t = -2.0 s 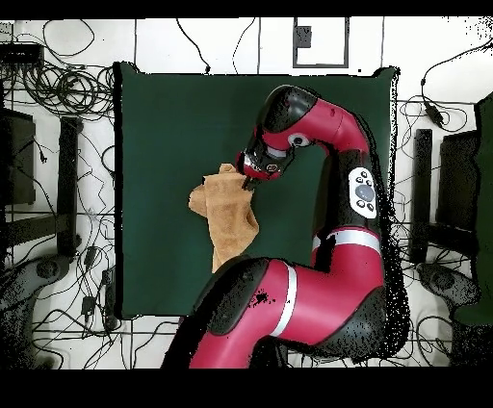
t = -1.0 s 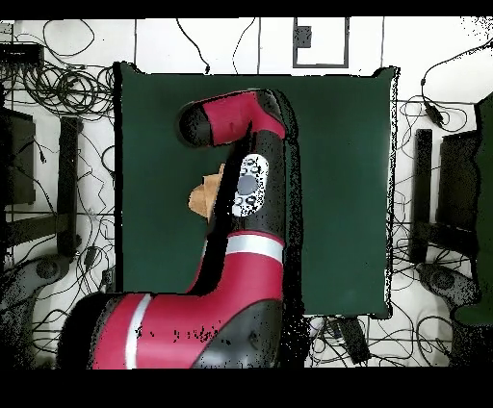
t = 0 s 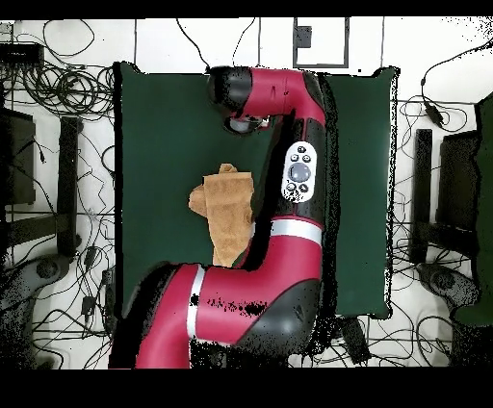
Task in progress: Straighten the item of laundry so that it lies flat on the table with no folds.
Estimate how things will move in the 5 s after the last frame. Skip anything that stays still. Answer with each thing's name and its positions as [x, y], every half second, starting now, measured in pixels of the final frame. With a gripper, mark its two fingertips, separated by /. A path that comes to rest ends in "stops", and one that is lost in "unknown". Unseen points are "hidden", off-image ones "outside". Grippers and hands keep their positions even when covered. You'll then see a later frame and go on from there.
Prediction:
gripper: [258, 125]/[262, 126] [245, 133]/[259, 137] [226, 140]/[241, 144] [213, 143]/[227, 149] [202, 147]/[216, 153] [189, 159]/[204, 166] [192, 172]/[207, 178] [232, 176]/[245, 180] [261, 162]/[275, 164] [300, 132]/[314, 135] [308, 134]/[323, 138]

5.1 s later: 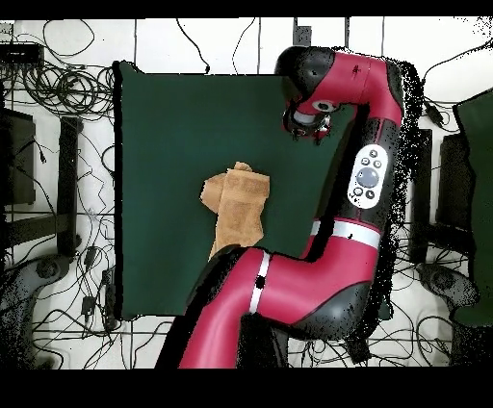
gripper: [301, 140]/[316, 144] [261, 156]/[275, 161] [248, 159]/[262, 163] [238, 168]/[252, 173] [232, 183]/[246, 188] [232, 186]/[246, 191] [237, 188]/[241, 190] [240, 190]/[240, 190] [257, 192]/[257, 192] [298, 197]/[298, 197] [307, 194]/[307, 194]

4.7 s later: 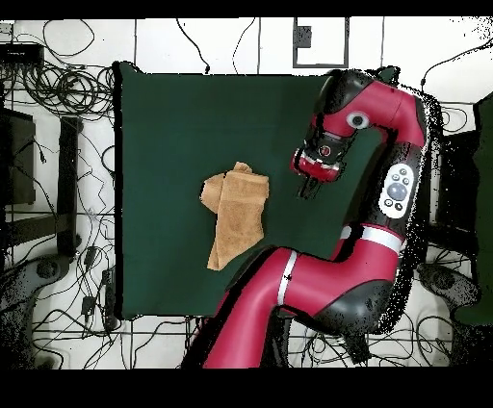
gripper: [307, 196]/[307, 196] [299, 191]/[299, 191] [273, 168]/[287, 173] [251, 165]/[264, 171] [247, 167]/[261, 173] [252, 168]/[258, 171] [252, 169]/[252, 169] [243, 168]/[245, 170] [233, 164]/[244, 172] [233, 166]/[244, 174] [238, 176]/[249, 184]

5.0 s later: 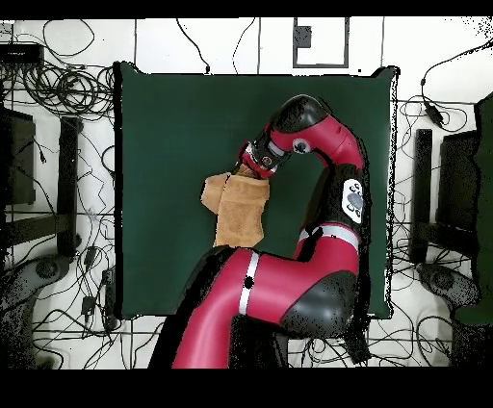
gripper: [237, 174]/[248, 183] [246, 191]/[258, 200] [255, 197]/[267, 205] [256, 197]/[269, 205] [257, 196]/[270, 204] [262, 194]/[275, 203] [273, 199]/[286, 207] [270, 195]/[282, 203] [266, 192]/[278, 200] [268, 193]/[276, 198] [272, 195]/[272, 195]

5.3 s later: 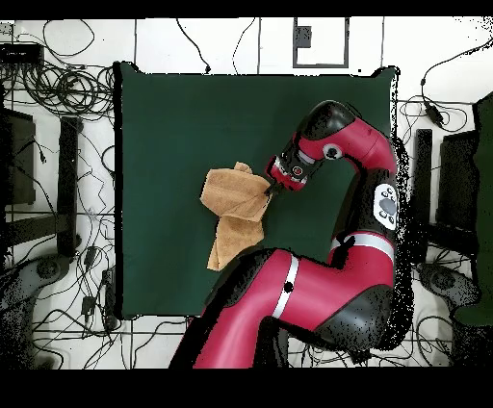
tan towel: [236, 210] [244, 209] [275, 197] [288, 186] [292, 183] stops
gripper: [272, 195]/[272, 195] [291, 201]/[291, 201] [328, 201]/[328, 201] [343, 191]/[343, 191] [338, 182]/[354, 189] [336, 182]/[353, 189] [334, 180]/[351, 187] [339, 132]/[355, 138] [341, 123]/[358, 129] [335, 130]/[351, 136] [327, 139]/[342, 145]

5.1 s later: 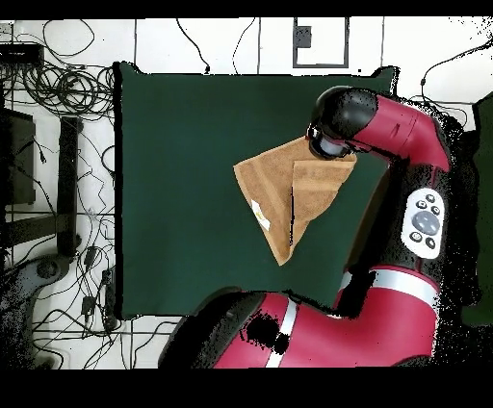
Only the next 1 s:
gripper: [326, 141]/[341, 147] [321, 149]/[335, 156] [315, 151]/[329, 157]

